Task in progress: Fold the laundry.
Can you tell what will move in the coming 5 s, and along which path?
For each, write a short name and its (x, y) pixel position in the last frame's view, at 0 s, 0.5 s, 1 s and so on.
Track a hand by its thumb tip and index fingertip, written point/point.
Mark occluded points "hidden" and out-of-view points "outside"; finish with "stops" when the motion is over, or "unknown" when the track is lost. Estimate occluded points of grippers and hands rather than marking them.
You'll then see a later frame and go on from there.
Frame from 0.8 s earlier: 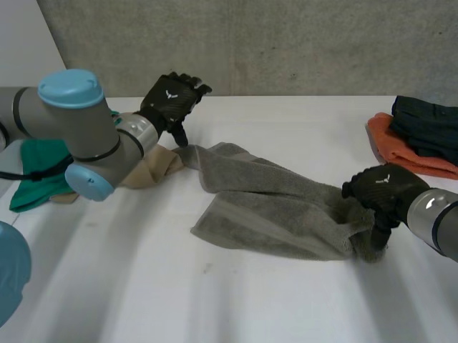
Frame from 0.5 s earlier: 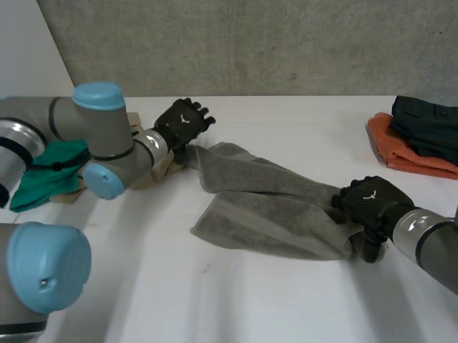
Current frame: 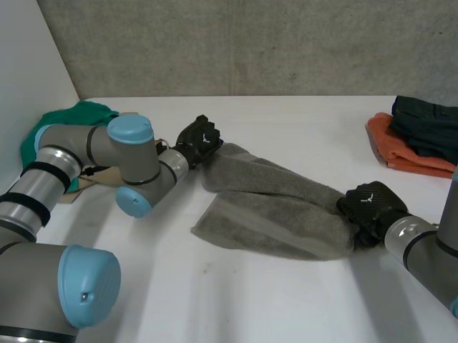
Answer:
gray towel: (276, 204) (268, 207) (260, 209) (253, 212) (258, 206) (253, 200) (248, 199) (248, 197) (247, 190) (250, 181) (252, 173)
left gloved robot hand: (202, 156)/(220, 143) (196, 151)/(219, 117) (191, 146)/(217, 91) (185, 141)/(216, 64) (206, 225)/(221, 179) (189, 197)/(199, 171) (186, 184)/(196, 145) (186, 183)/(194, 144) (162, 175)/(165, 162) (143, 182)/(149, 167) (128, 189)/(136, 170)
right gloved robot hand: (360, 240)/(341, 210) (343, 247)/(325, 206) (327, 254)/(308, 202) (310, 261)/(292, 199) (318, 241)/(302, 212) (321, 210)/(308, 196) (317, 227)/(301, 196) (306, 249)/(293, 211) (305, 233)/(296, 212) (315, 222)/(306, 205) (323, 216)/(313, 202)

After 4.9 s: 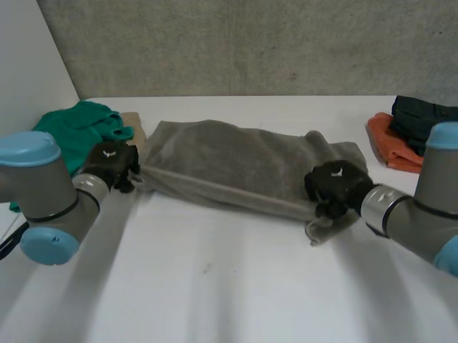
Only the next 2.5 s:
left gloved robot hand: (129, 189)/(137, 171) (127, 190)/(134, 162) (125, 190)/(131, 152) (120, 189)/(127, 155) (117, 196)/(122, 165) (127, 199)/(131, 177)
right gloved robot hand: (323, 213)/(313, 200) (321, 228)/(313, 208) (319, 243)/(313, 216) (339, 230)/(332, 208) (361, 220)/(350, 204) (374, 215)/(363, 198)

